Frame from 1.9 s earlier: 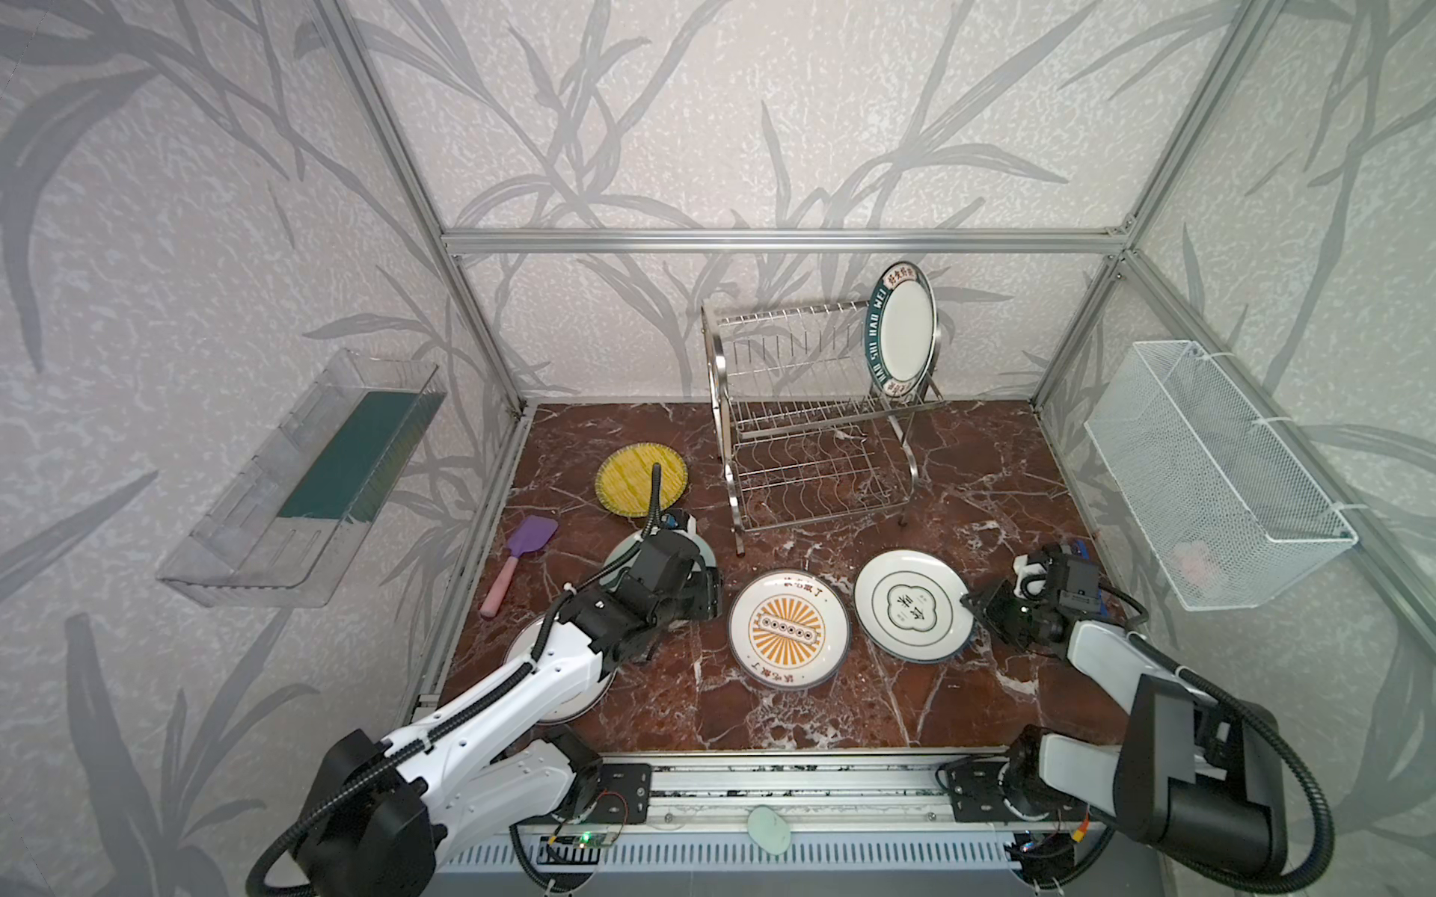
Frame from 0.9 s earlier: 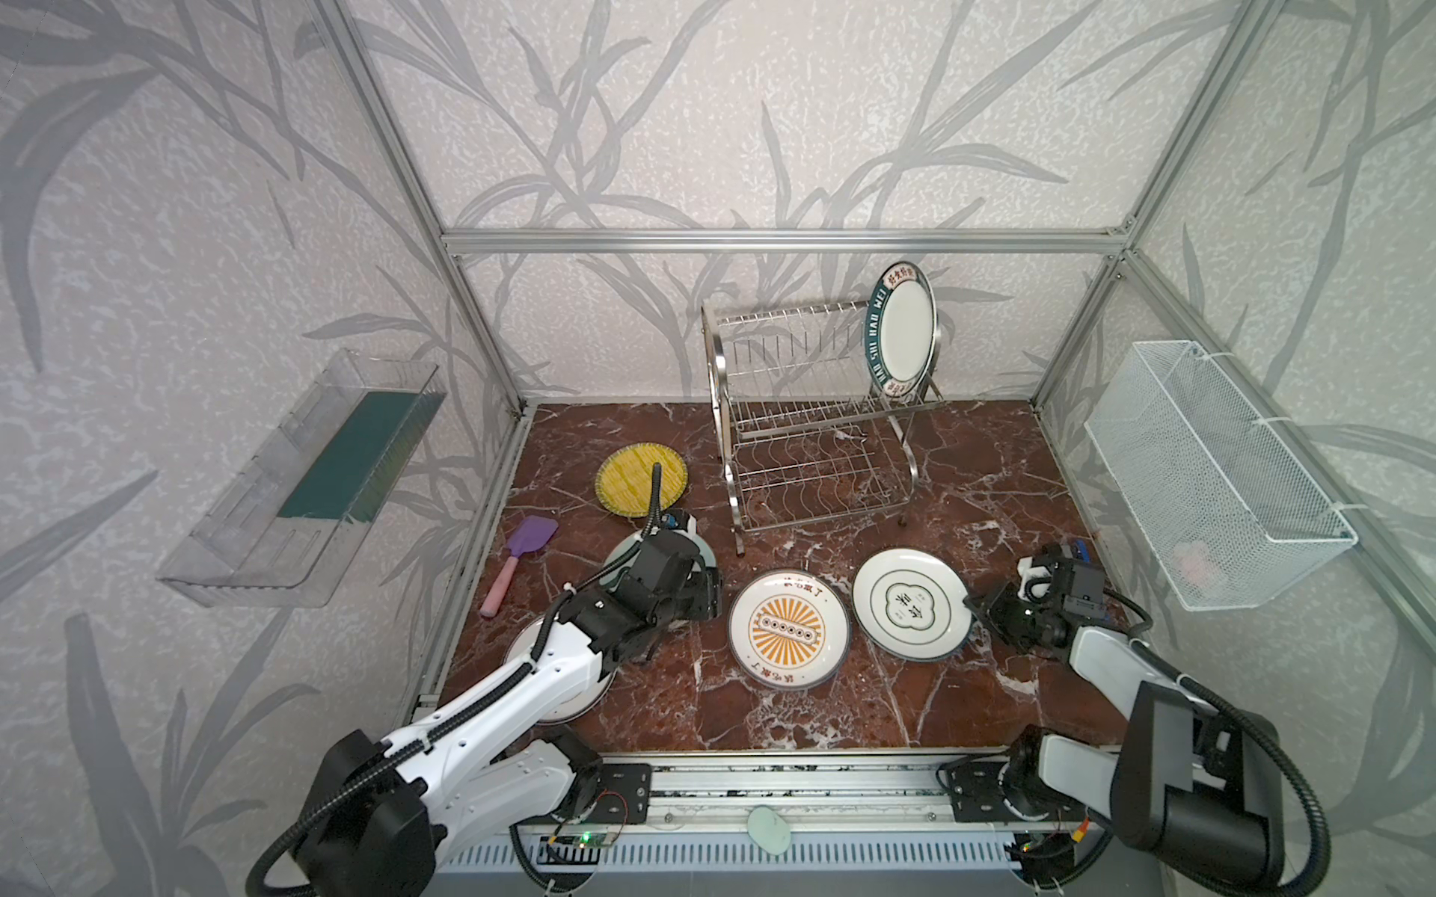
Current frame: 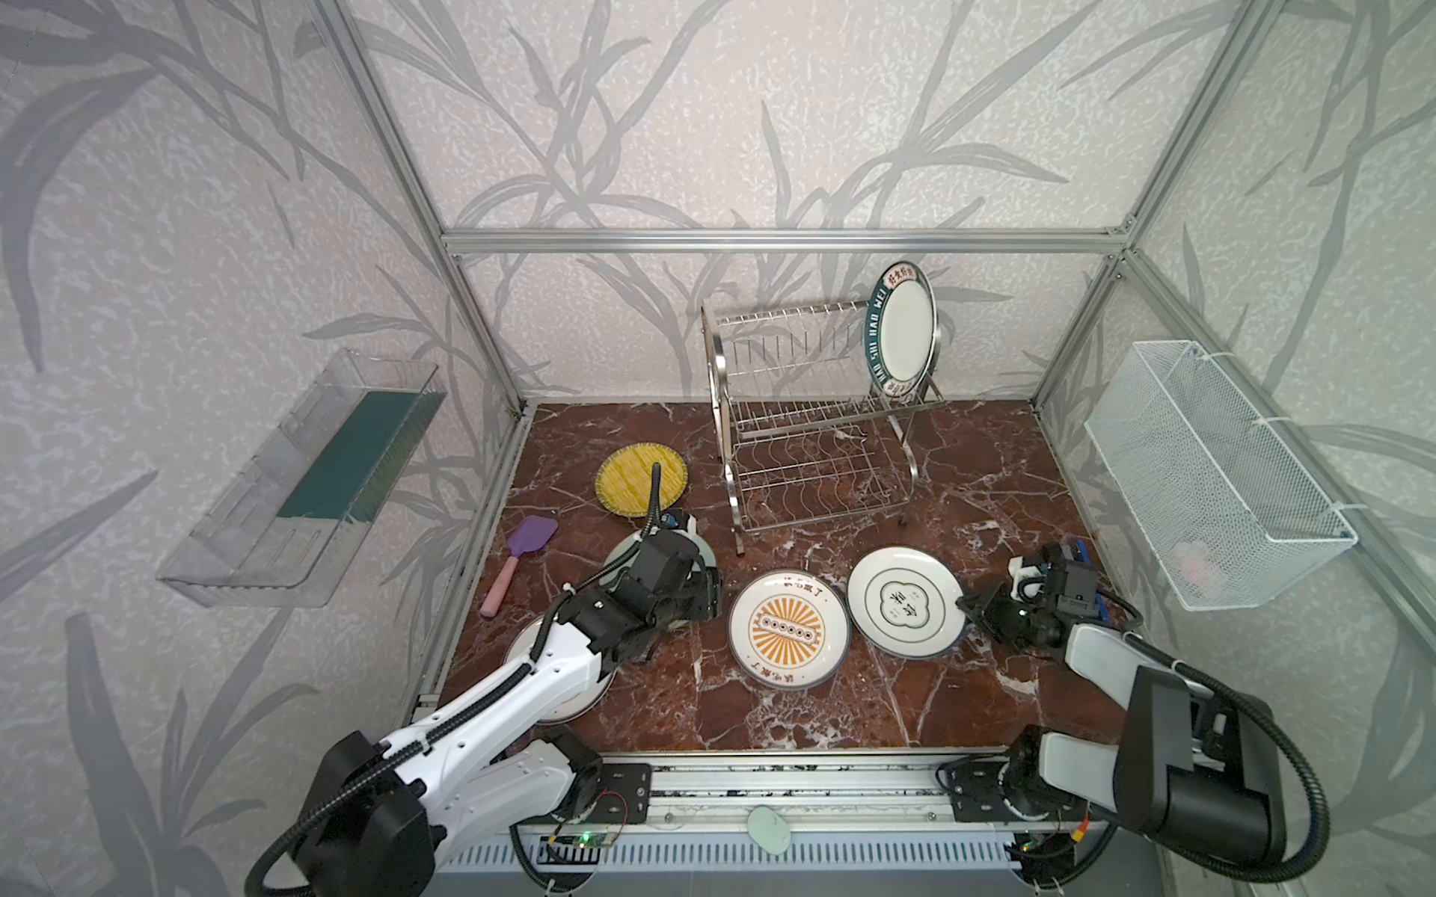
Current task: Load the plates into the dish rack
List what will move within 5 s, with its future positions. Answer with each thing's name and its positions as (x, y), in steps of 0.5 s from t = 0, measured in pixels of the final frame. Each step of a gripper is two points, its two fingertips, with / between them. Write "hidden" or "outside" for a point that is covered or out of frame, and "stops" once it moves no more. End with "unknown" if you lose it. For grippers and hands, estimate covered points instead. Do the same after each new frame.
white plate with dark green rim: (906, 601) (906, 590) (922, 585) (922, 585) (922, 585) (918, 583) (918, 581) (924, 574) (889, 582) (853, 588) (828, 581)
robot's left gripper: (685, 579)/(722, 580) (685, 578)/(722, 579) (685, 578)/(722, 579) (686, 578)/(723, 580) (687, 579)/(723, 580) (687, 579)/(723, 580) (683, 574)/(720, 575) (688, 572)/(725, 574) (718, 573)/(751, 575) (752, 578)/(779, 579) (766, 581)/(789, 581)
robot's right gripper: (956, 602)/(961, 608) (957, 602)/(960, 606) (970, 604)/(976, 610) (964, 609)/(970, 616) (961, 605)/(966, 611) (960, 603)/(963, 606) (962, 597)/(964, 599) (969, 591)/(970, 593) (943, 590)/(945, 591) (902, 587)/(903, 588) (876, 577)/(878, 578)

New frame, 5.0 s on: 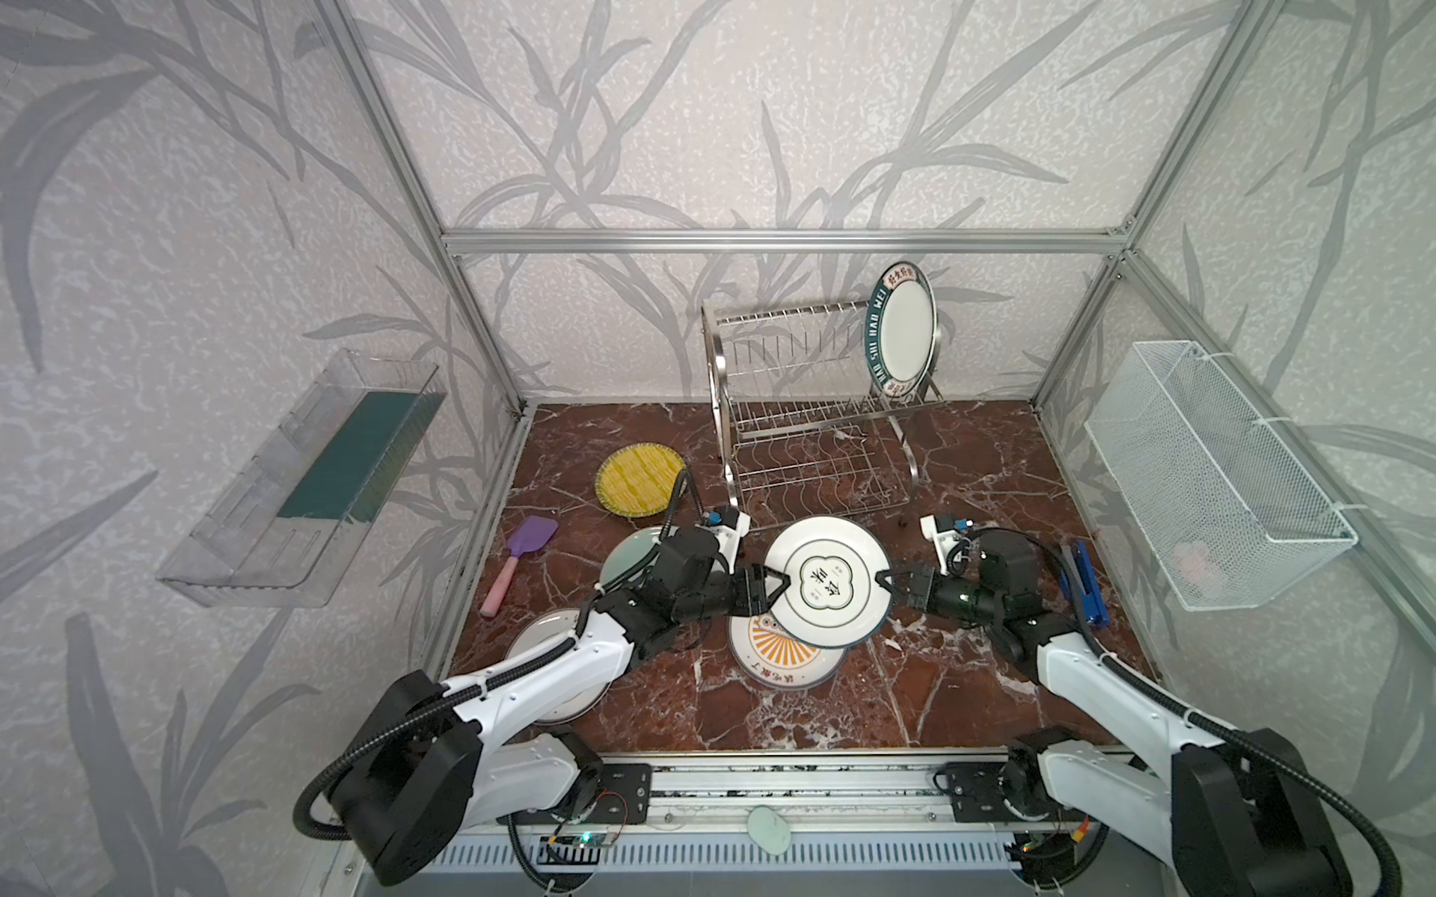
robot's left gripper: (766, 581)/(789, 581) (770, 581)/(781, 581) (771, 578)/(773, 578) (773, 575)/(773, 575) (773, 572)/(773, 572) (773, 568)/(773, 568) stops
robot's right gripper: (876, 577)/(878, 578) (873, 573)/(875, 573) (872, 570)/(873, 571) (870, 569)/(873, 571) (867, 566)/(874, 569) (853, 570)/(859, 572) (845, 562)/(846, 562) (845, 564)/(847, 564) (849, 565)/(850, 565) (855, 563)/(857, 564) (863, 568)/(866, 569)

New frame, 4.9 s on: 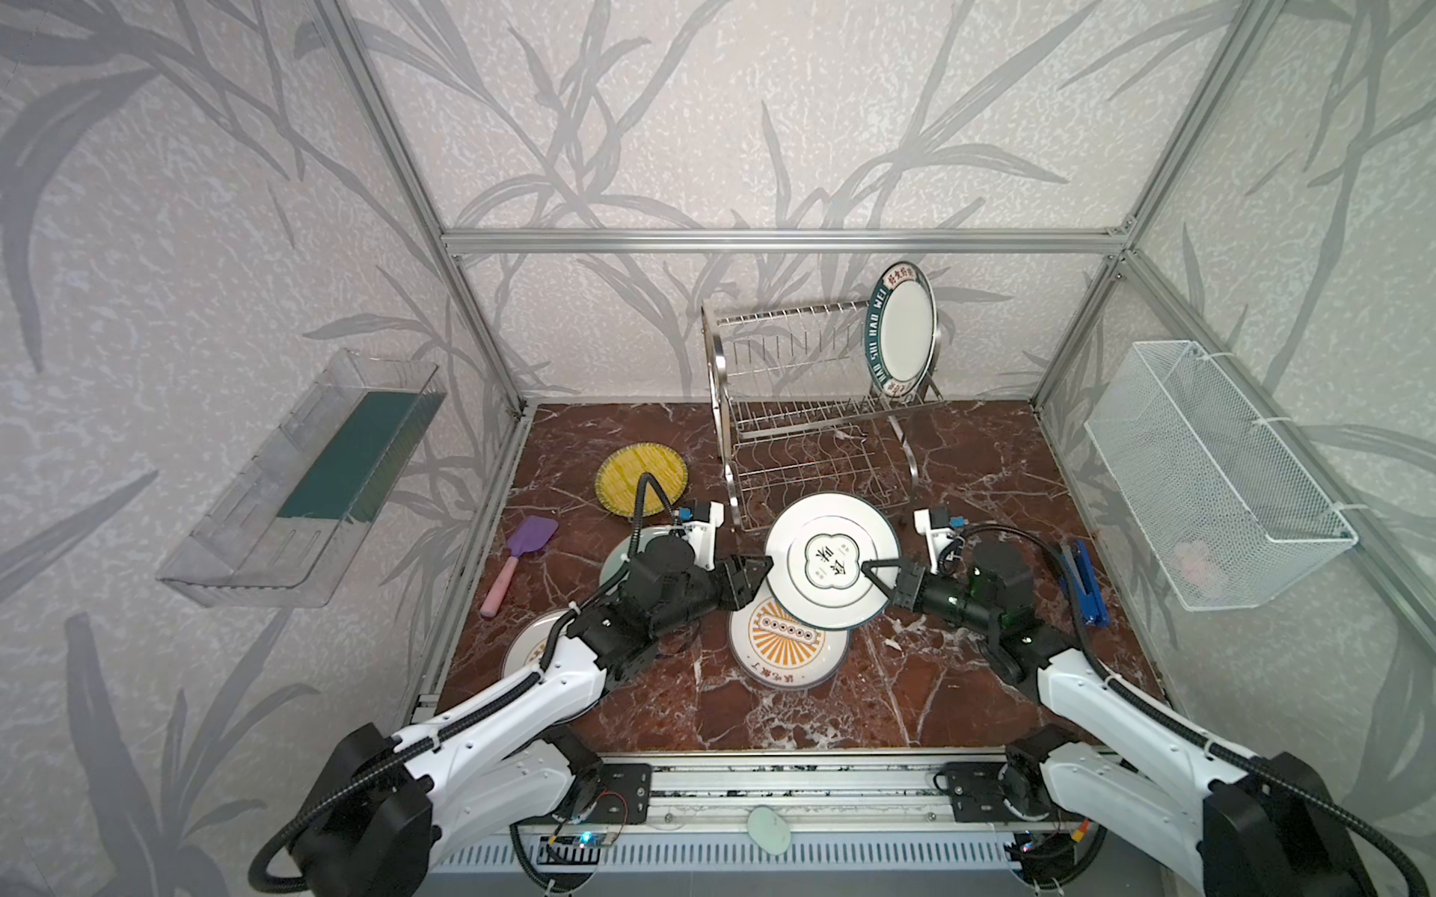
white plate with dark green rim: (832, 561) (839, 556) (850, 547) (860, 490) (870, 432) (880, 374) (874, 353) (869, 331) (864, 309) (852, 320) (848, 323)
robot's left gripper: (756, 563)/(772, 562) (750, 537)/(768, 540) (746, 519)/(766, 525) (733, 498)/(753, 507) (717, 509)/(736, 518) (711, 502)/(731, 512) (693, 497)/(714, 506) (691, 499)/(712, 508) stops
robot's right gripper: (862, 567)/(864, 568) (870, 565)/(872, 565) (882, 558)/(884, 558) (887, 530)/(889, 530) (899, 469)/(903, 467) (916, 390)/(920, 389) (931, 323)/(937, 322) (892, 316)/(899, 315) (891, 319)/(898, 319) (876, 331)/(882, 330) (875, 329)/(881, 329)

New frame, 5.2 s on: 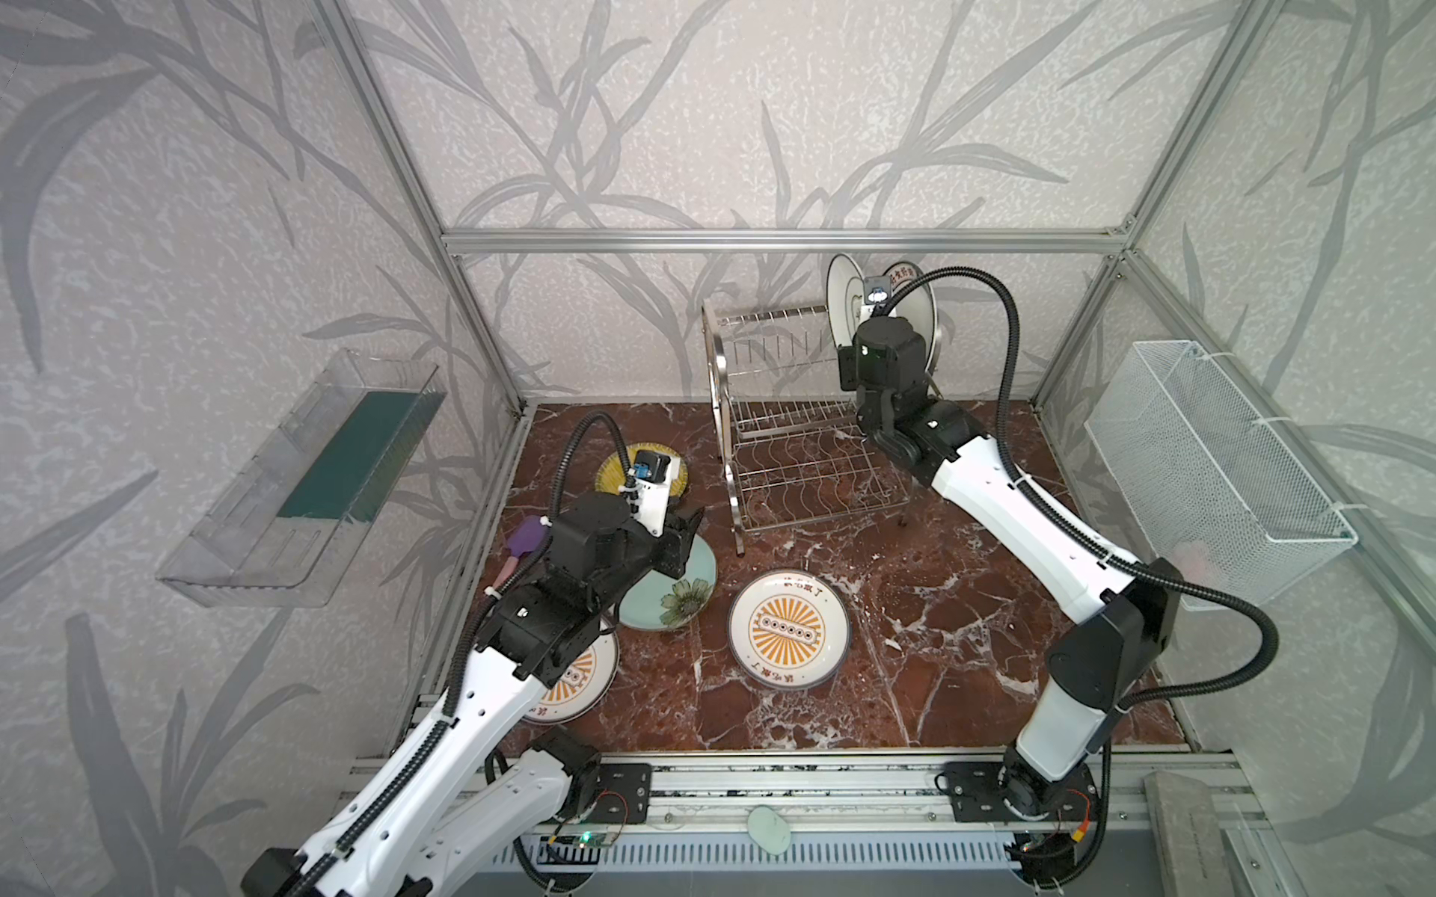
robot's left gripper: (680, 500)/(701, 509) (683, 464)/(706, 472) (687, 456)/(710, 463) (696, 464)/(717, 470) (697, 464)/(718, 470) (696, 464)/(718, 470) (697, 464)/(718, 470) (697, 464)/(718, 470) (697, 464)/(718, 470) (701, 469)/(723, 476) (702, 487)/(723, 490)
robot's right gripper: (876, 328)/(882, 328) (877, 327)/(883, 326) (877, 326)/(884, 325) (886, 322)/(892, 322) (885, 333)/(891, 333) (887, 341)/(894, 341) (888, 341)/(894, 341) (880, 339)/(900, 339) (877, 316)/(925, 313) (917, 335)/(975, 331) (924, 424)/(977, 419)

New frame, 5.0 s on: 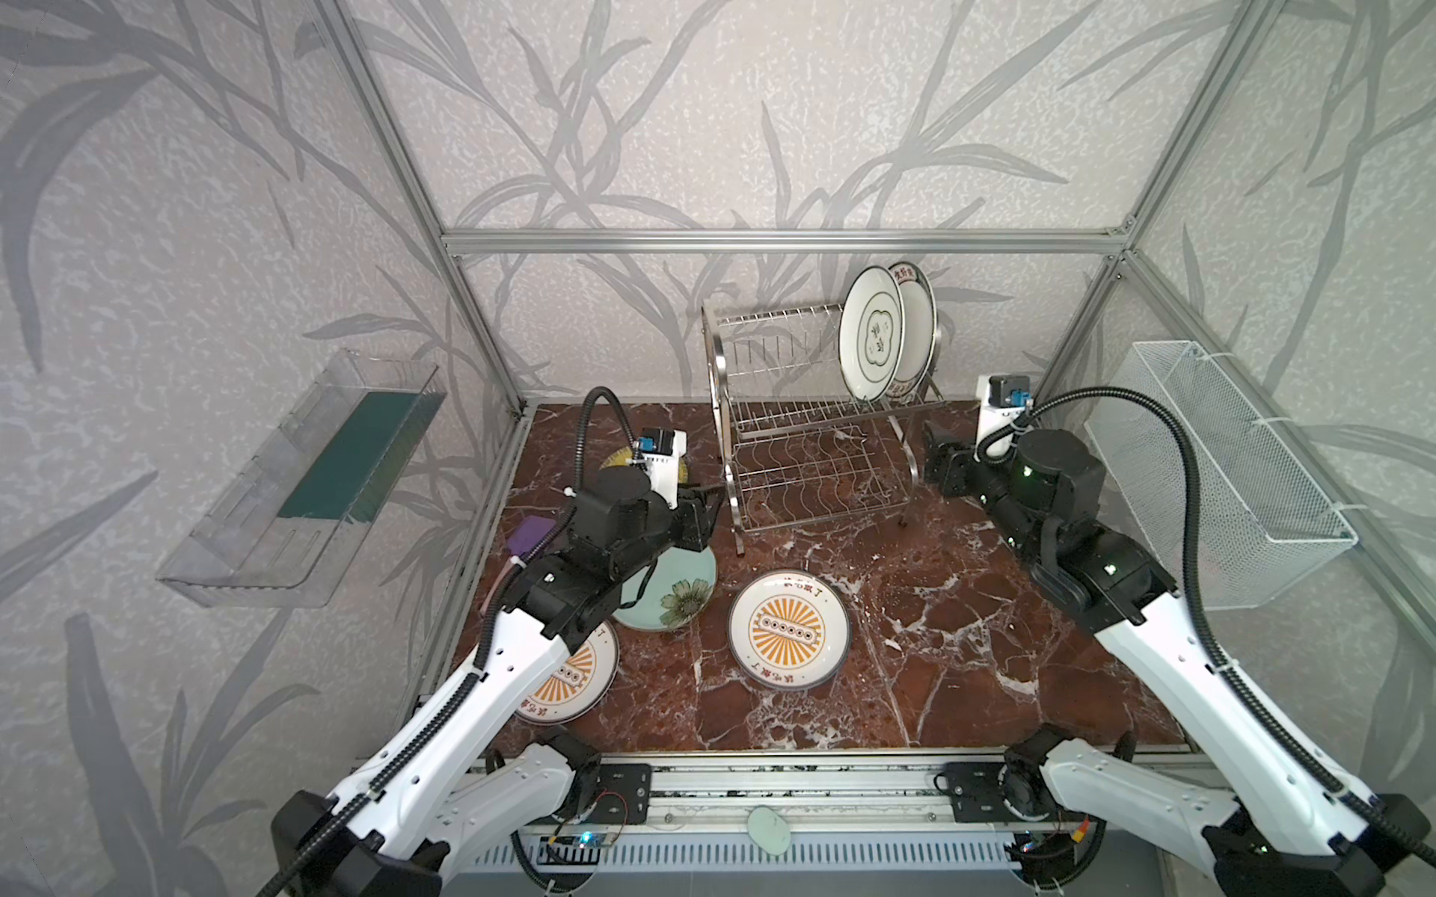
white plate with orange sunburst: (788, 628) (788, 628) (788, 628) (788, 628) (788, 628) (787, 628) (785, 628) (783, 628) (795, 615) (811, 598) (822, 586)
robot's left gripper: (702, 487)/(723, 490) (695, 560)/(715, 558) (698, 603)/(717, 599) (703, 611)/(722, 606) (704, 611)/(723, 606) (705, 611)/(723, 605) (705, 611)/(723, 606) (705, 611)/(723, 606) (712, 596)/(731, 592) (743, 585)/(762, 582) (774, 590)/(784, 589)
robot's right gripper: (924, 424)/(977, 419) (887, 528)/(927, 527) (856, 582)/(886, 584) (839, 599)/(865, 604) (838, 611)/(855, 617) (822, 611)/(834, 615) (821, 610)/(829, 613) (824, 613)/(826, 614) (840, 595)/(842, 596) (863, 575)/(865, 575) (867, 573)/(868, 574)

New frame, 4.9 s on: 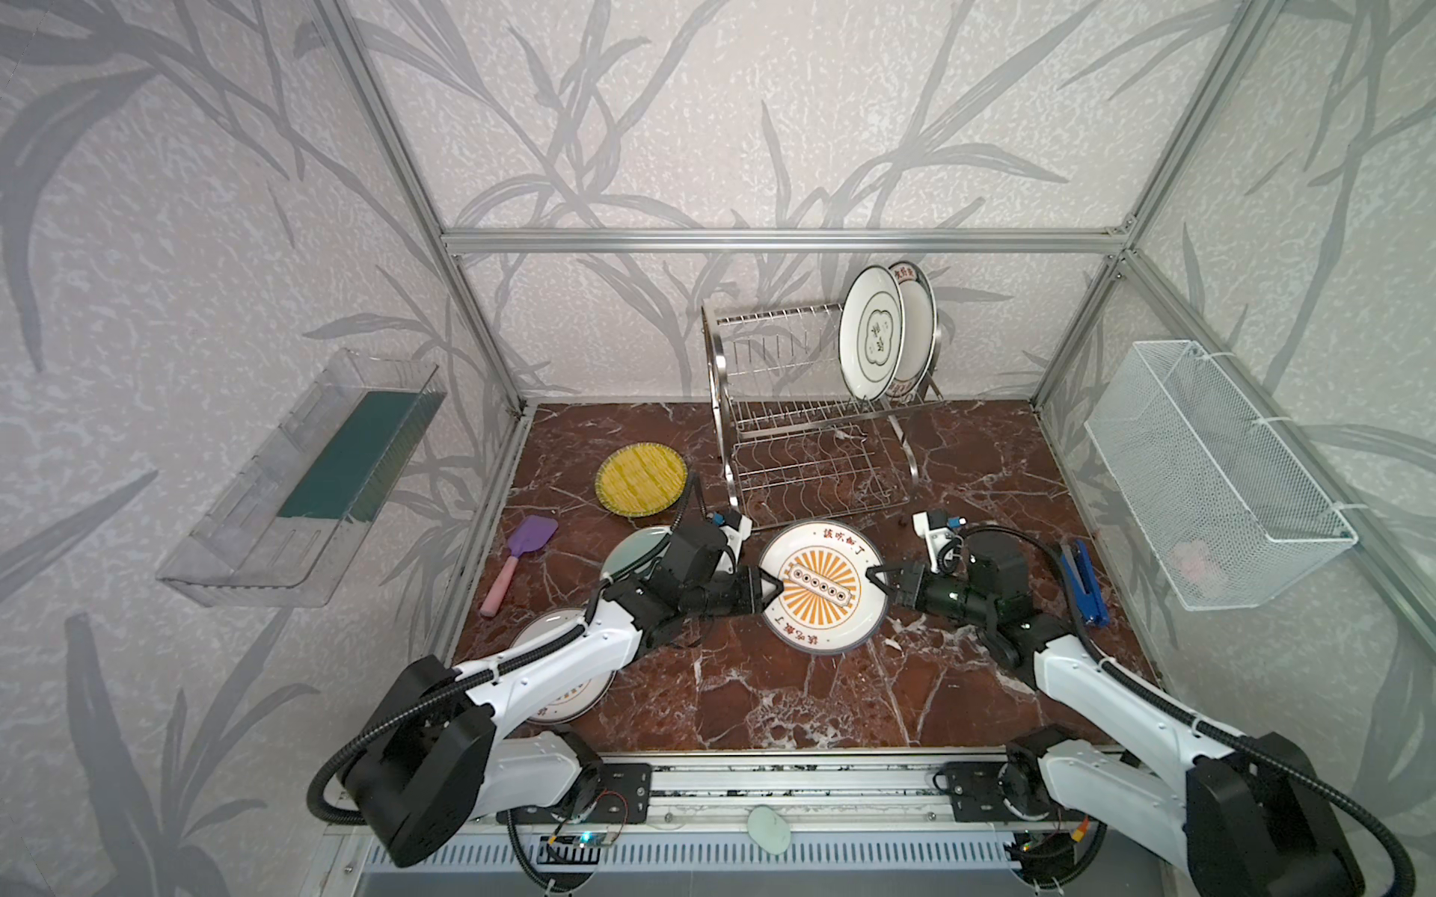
white plate with orange sunburst: (821, 588) (826, 581) (830, 576) (841, 581) (833, 568) (813, 555) (807, 550) (805, 547) (805, 553) (815, 510) (827, 455)
robot's left gripper: (772, 590)/(784, 589) (781, 586)/(785, 585) (785, 576)/(787, 576) (794, 574)/(794, 574) (787, 564)/(787, 564) (764, 557)/(764, 557) (760, 558)/(761, 558) (759, 553)/(759, 553) (740, 557)/(755, 554) (724, 549)/(750, 548) (712, 516)/(742, 521)
robot's right gripper: (866, 574)/(868, 575) (871, 570)/(872, 570) (874, 567)/(875, 568) (869, 563)/(878, 567) (865, 558)/(876, 563) (840, 566)/(849, 569) (828, 565)/(833, 566) (830, 559)/(831, 560) (830, 566)/(832, 566) (847, 545)/(849, 545) (861, 484)/(864, 483)

